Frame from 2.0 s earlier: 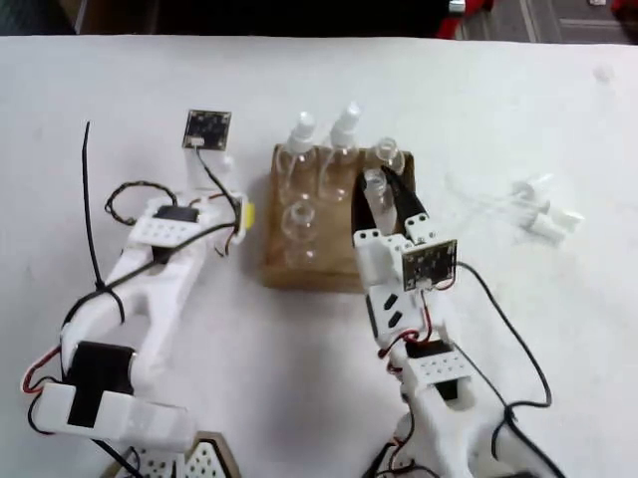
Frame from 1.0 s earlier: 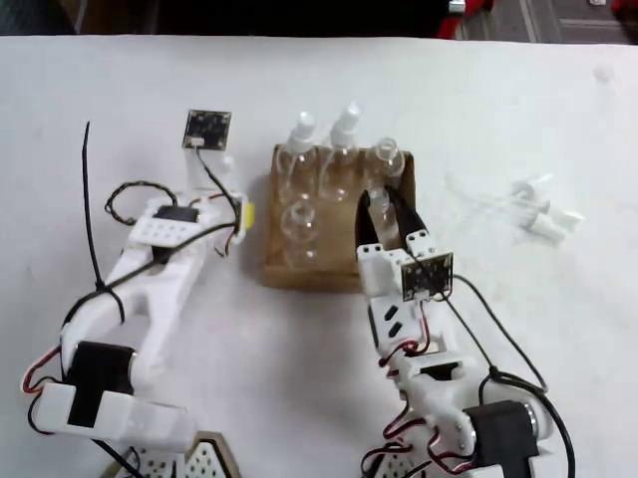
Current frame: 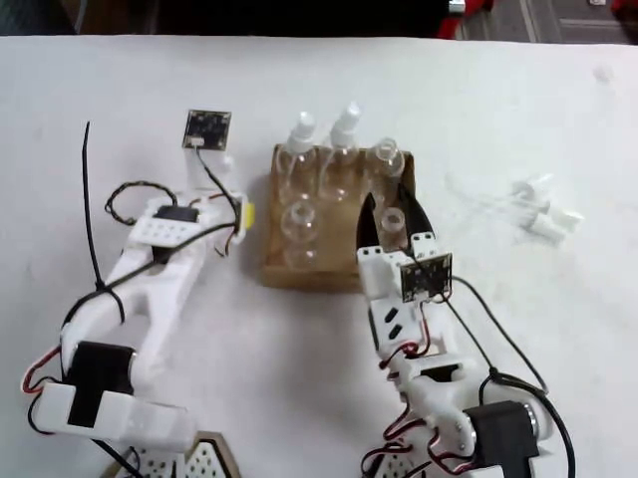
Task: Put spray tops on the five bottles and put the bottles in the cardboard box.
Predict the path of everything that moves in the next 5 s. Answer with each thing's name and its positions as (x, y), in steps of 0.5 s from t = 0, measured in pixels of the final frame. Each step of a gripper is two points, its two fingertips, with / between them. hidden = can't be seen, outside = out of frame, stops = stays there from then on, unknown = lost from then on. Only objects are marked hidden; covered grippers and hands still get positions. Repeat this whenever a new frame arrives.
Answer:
right gripper: (371, 192)/(401, 183) (388, 183)/(421, 173) (436, 173)/(470, 168) (465, 182)/(499, 182) (473, 198)/(506, 199) (473, 198)/(506, 199) (481, 194)/(506, 196) (510, 180)/(524, 182) (537, 174)/(553, 183) (543, 174)/(558, 188) (538, 177)/(550, 190)

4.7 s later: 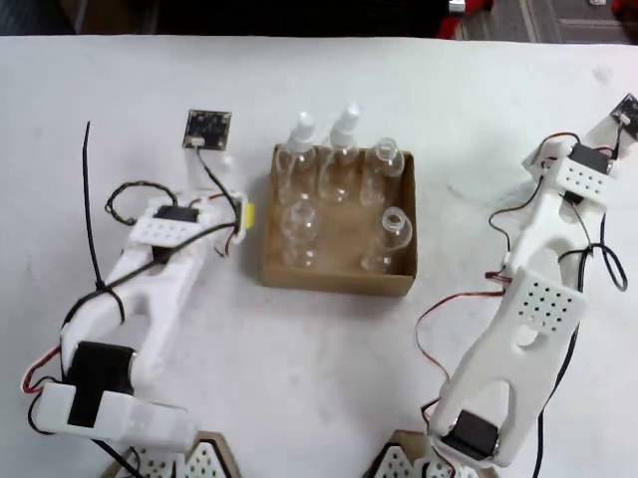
white spray top with tube: (520, 192) (523, 189) (535, 169) (566, 117) (558, 100) (492, 119) (461, 82) (429, 45) (419, 48) (409, 57) (401, 78)
right gripper: (536, 179)/(550, 193) (539, 175)/(550, 188) (552, 152)/(563, 165) (586, 92)/(600, 106) (598, 5)/(620, 4) (500, 63)/(532, 66) (461, 31)/(490, 33) (421, 0)/(449, 0) (412, 4)/(439, 3) (402, 15)/(427, 13) (394, 43)/(416, 40)

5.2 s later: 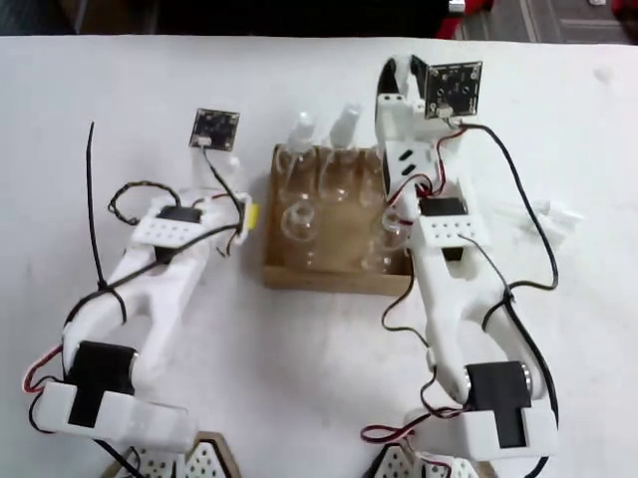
white spray top with tube: (398, 90) (395, 106) (393, 122) (397, 134) (391, 148) stops
white spray top with tube: (546, 211) (546, 211) (546, 211) (546, 211) (546, 211) (546, 211) (546, 211) (546, 211) (546, 211) (550, 205) (570, 174)
right gripper: (392, 58)/(413, 55) (390, 75)/(411, 72) (389, 92)/(410, 90) (393, 97)/(427, 94) (402, 79)/(439, 76) (506, 66)/(554, 70) (552, 143)/(584, 157) (585, 204)/(604, 227) (568, 204)/(585, 227) (565, 198)/(577, 217) (587, 162)/(598, 180)

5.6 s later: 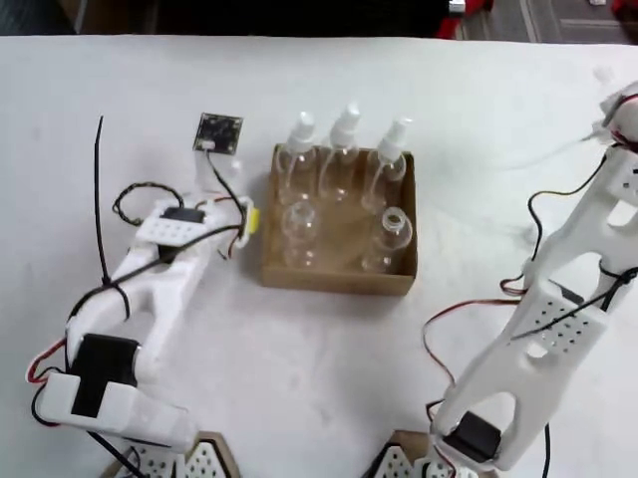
white spray top with tube: (593, 136) (543, 105) (494, 93) (452, 141) (402, 127) (341, 133) (304, 132) (298, 132) (304, 130) (307, 128) (310, 128)
right gripper: (612, 119)/(624, 134) (554, 65)/(582, 74) (498, 37)/(537, 40) (447, 94)/(482, 93) (396, 84)/(428, 81) (327, 99)/(356, 89) (283, 109)/(310, 93) (278, 110)/(304, 95) (287, 107)/(312, 93) (291, 104)/(316, 90) (294, 102)/(320, 87)

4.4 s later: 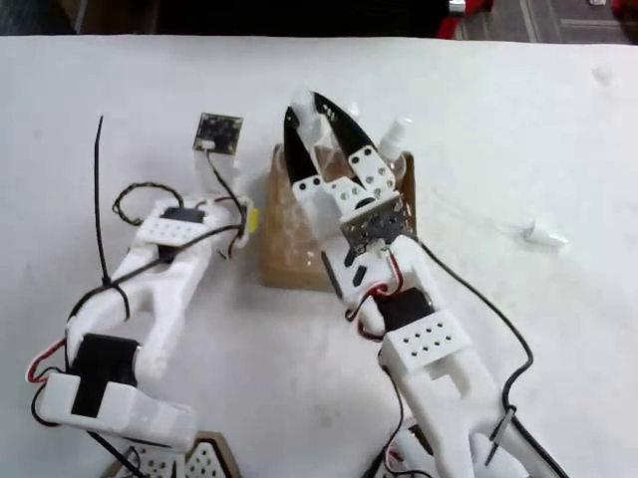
white spray top with tube: (305, 129) (313, 124) (300, 144) (301, 159) (303, 175) (304, 185) (307, 192) (309, 196) (308, 201) (296, 206) (289, 208)
right gripper: (289, 106)/(314, 92) (297, 98)/(323, 83) (283, 122)/(307, 107) (284, 135)/(308, 123) (286, 151)/(311, 141) (290, 163)/(313, 153) (293, 172)/(319, 159) (297, 179)/(327, 163) (299, 182)/(334, 165) (303, 186)/(341, 168) (359, 192)/(399, 180)

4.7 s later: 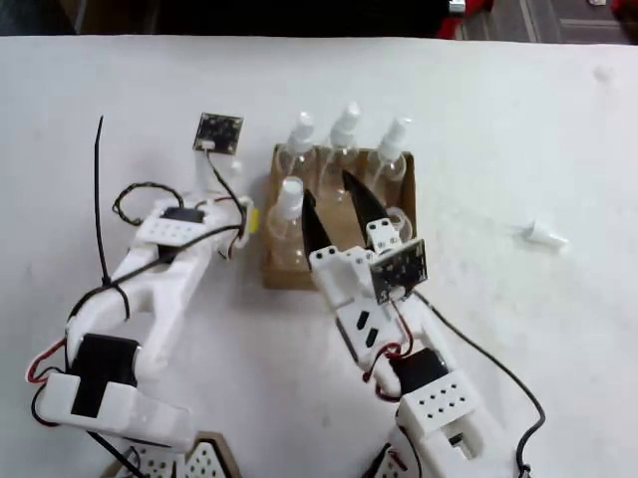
right gripper: (306, 189)/(344, 169) (395, 194)/(436, 187) (484, 198)/(528, 205) (556, 202)/(599, 222) (550, 206)/(583, 233) (550, 214)/(574, 243) (551, 219)/(570, 248) (548, 218)/(565, 247) (545, 218)/(560, 246) (541, 220)/(553, 246) (541, 224)/(550, 245)

